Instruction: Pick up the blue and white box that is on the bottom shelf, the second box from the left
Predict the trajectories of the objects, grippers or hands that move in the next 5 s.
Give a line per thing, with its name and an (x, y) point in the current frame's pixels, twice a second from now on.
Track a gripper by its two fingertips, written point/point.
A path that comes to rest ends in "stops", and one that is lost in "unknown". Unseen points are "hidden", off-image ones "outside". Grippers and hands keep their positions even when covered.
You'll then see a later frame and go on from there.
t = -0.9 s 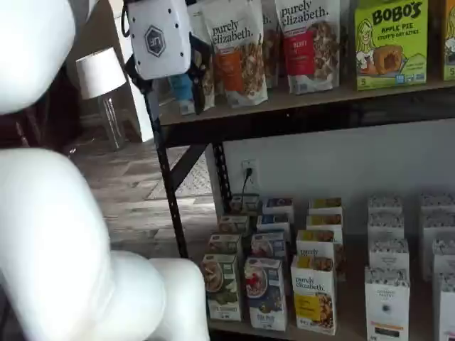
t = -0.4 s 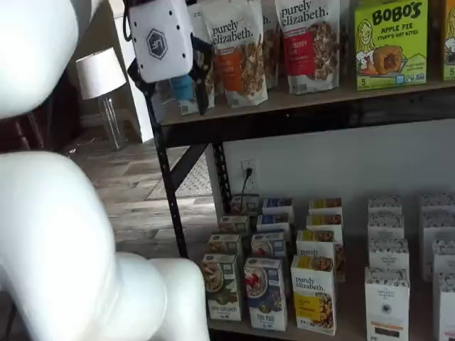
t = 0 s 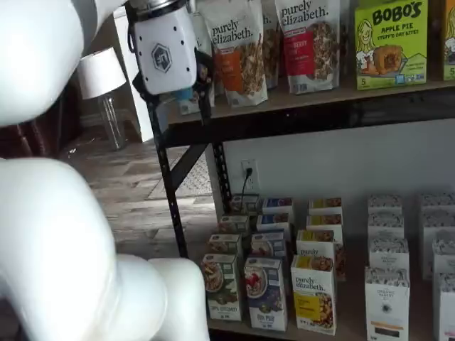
gripper: (164, 125)/(204, 119) (171, 144)/(209, 139) (179, 171)/(216, 167) (184, 194)/(218, 192) (187, 218)/(221, 217) (191, 235)/(224, 235) (194, 245)/(226, 246) (192, 255)/(222, 256) (200, 258)/(229, 260) (213, 258)/(242, 259) (218, 260)/(246, 261)

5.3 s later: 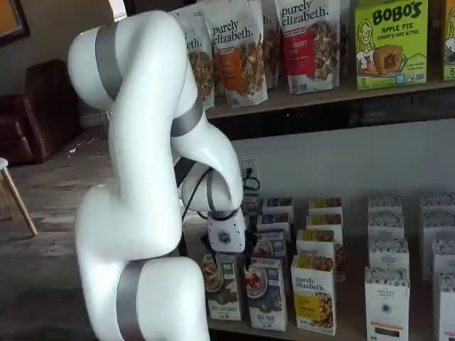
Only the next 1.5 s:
gripper: (220, 262)/(248, 263) (226, 268)/(253, 268) (230, 267)/(256, 267) (236, 264)/(262, 263)

